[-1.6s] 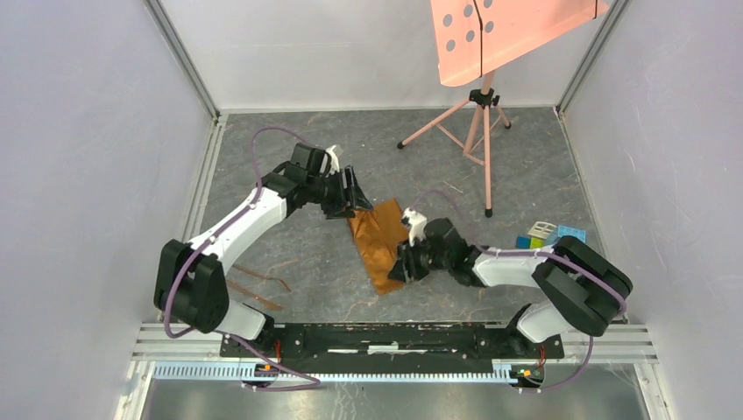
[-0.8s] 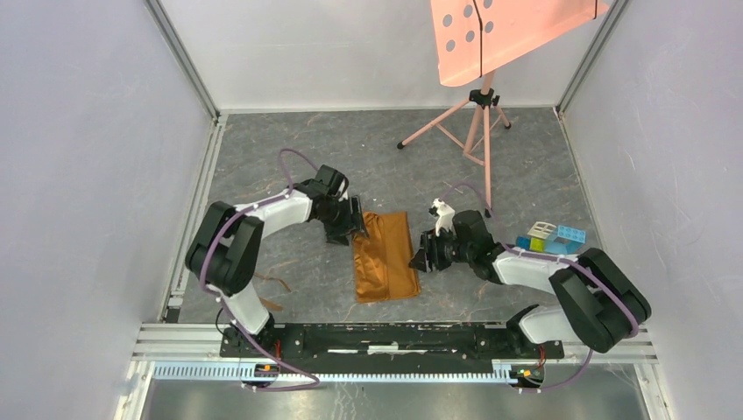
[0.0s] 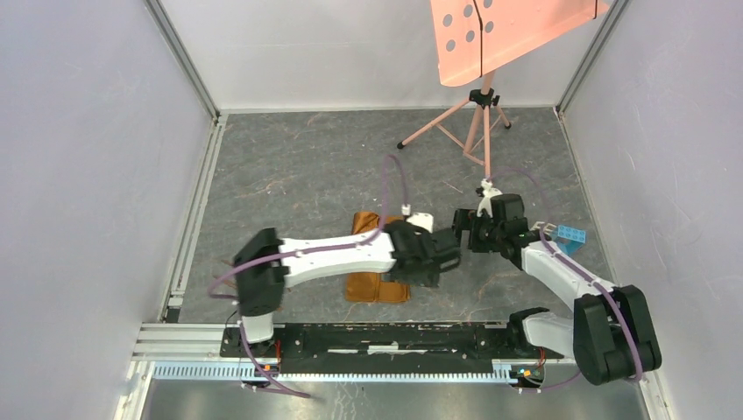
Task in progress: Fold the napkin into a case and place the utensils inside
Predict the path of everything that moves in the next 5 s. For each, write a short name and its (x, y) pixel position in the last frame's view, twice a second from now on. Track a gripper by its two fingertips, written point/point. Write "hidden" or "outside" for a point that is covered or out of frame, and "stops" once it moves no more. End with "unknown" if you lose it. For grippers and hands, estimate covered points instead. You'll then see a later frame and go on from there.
robot's left gripper: (395, 277)/(425, 280) (394, 291)/(416, 294) (399, 292)/(400, 293) (391, 291)/(391, 291) (390, 290)/(390, 290) (389, 289)/(389, 289) (387, 289)/(387, 289) (389, 290)/(389, 290) (398, 247)/(405, 246) (378, 219)/(378, 219) (378, 216)/(378, 216)
robot's right gripper: (444, 242)/(470, 243) (455, 251)/(481, 253) (444, 253)/(466, 251) (412, 267)/(424, 267) (398, 269)/(409, 275) (387, 257)/(398, 267) (392, 249)/(398, 254) (396, 240)/(398, 241) (397, 227)/(397, 227) (396, 224)/(396, 224) (381, 219)/(381, 219)

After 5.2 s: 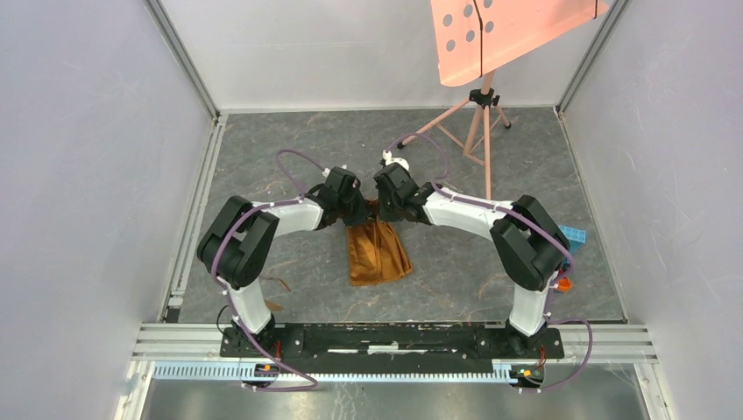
orange-brown cloth napkin: (377, 246) (377, 242) (375, 242) (372, 242) (370, 242) (366, 240) (365, 240) (365, 239) (365, 238) (366, 235) (368, 232)
robot's left gripper: (375, 217)/(375, 217) (359, 217)/(361, 215) (368, 223)/(368, 223) (361, 227)/(365, 225) (341, 229)/(350, 223) (351, 232)/(351, 232) (352, 230)/(352, 230) (350, 231)/(350, 231) (342, 239)/(362, 231) (353, 232)/(362, 229) (357, 229)/(362, 228)
robot's right gripper: (383, 214)/(383, 214) (385, 212)/(385, 212) (372, 215)/(372, 215) (370, 222)/(370, 222) (368, 221)/(368, 221) (359, 221)/(359, 221) (358, 222)/(358, 222) (360, 220)/(360, 220) (361, 219)/(361, 219) (357, 214)/(357, 214) (356, 207)/(376, 215)

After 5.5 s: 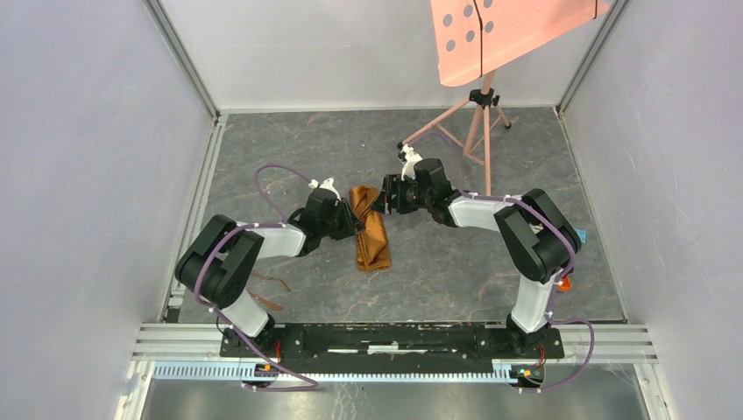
robot's left gripper: (360, 228)/(364, 227) (360, 228)/(364, 227) (360, 228)/(364, 227) (341, 234)/(358, 228) (340, 197)/(355, 194) (370, 244)/(377, 240) (336, 222)/(349, 213) (346, 211)/(357, 208) (354, 211)/(359, 211) (343, 210)/(355, 209) (349, 208)/(358, 207)
robot's right gripper: (373, 206)/(389, 204) (372, 202)/(381, 201) (372, 197)/(380, 197) (374, 197)/(374, 197) (369, 196)/(369, 196) (360, 195)/(360, 195) (364, 197)/(364, 197) stops

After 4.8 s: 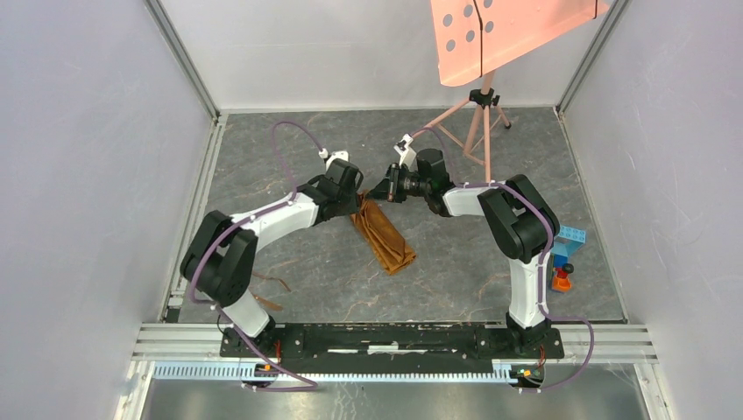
robot's left gripper: (347, 206)/(357, 205) (352, 209)/(361, 209) (354, 210)/(356, 210) (355, 208)/(355, 208) (352, 210)/(352, 210) (355, 211)/(355, 211) (348, 210)/(348, 210) (348, 211)/(348, 211) (341, 209)/(341, 209) stops
robot's right gripper: (367, 196)/(367, 196) (367, 196)/(367, 196) (367, 197)/(367, 197) (366, 198)/(366, 198) (358, 210)/(358, 210) (356, 213)/(356, 213) (355, 211)/(359, 213) (354, 211)/(355, 212) (340, 212)/(344, 212) (351, 214)/(355, 214) (338, 212)/(338, 213)

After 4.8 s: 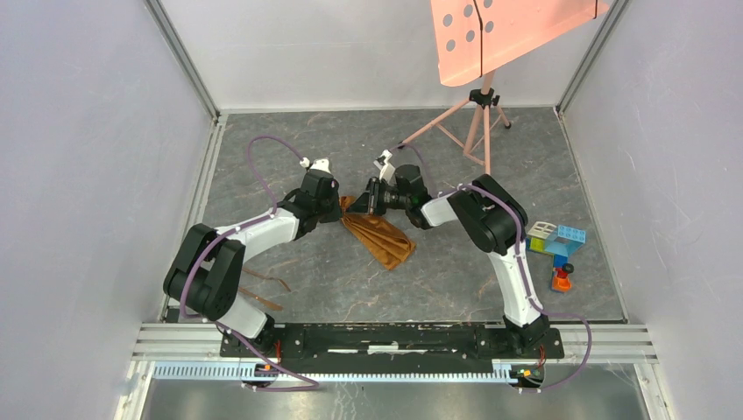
robot's left gripper: (341, 210)/(341, 210) (339, 207)/(342, 206) (333, 207)/(334, 207) (345, 208)/(345, 208) (340, 204)/(350, 201) (347, 241)/(354, 234) (363, 239)/(363, 239) (363, 238)/(363, 238) (353, 244)/(362, 229) (357, 232)/(360, 229) (355, 232)/(355, 232)
robot's right gripper: (347, 211)/(348, 211) (335, 209)/(338, 210) (344, 214)/(344, 214) (349, 214)/(351, 215) (371, 222)/(383, 208) (378, 241)/(385, 225) (379, 236)/(380, 235) (375, 239)/(375, 239) (376, 240)/(376, 240) (375, 240)/(375, 240) (361, 254)/(372, 231)

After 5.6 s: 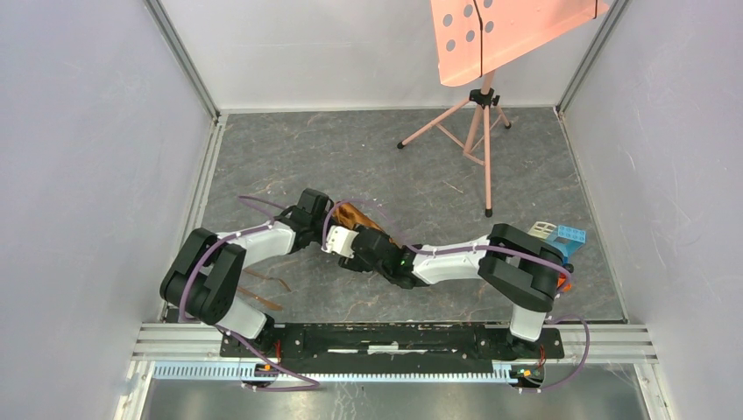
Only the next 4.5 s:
orange-brown cloth napkin: (371, 234) (369, 234) (360, 243) (368, 234) (377, 227) (384, 226) (381, 223) stops
robot's left gripper: (354, 237)/(354, 237) (353, 235)/(354, 233) (310, 214)/(324, 199) (305, 221)/(323, 210) (334, 226)/(351, 216) (368, 198)/(379, 190) (366, 195)/(376, 187) (357, 185)/(372, 177) (301, 226)/(322, 213) (250, 281)/(261, 255)
robot's right gripper: (359, 254)/(367, 234) (364, 239)/(364, 239) (358, 234)/(358, 234) (368, 233)/(368, 233) (387, 223)/(387, 223) (398, 215)/(408, 211) (412, 240)/(416, 237) (404, 239)/(413, 232) (406, 240)/(415, 233) (379, 208)/(396, 191)

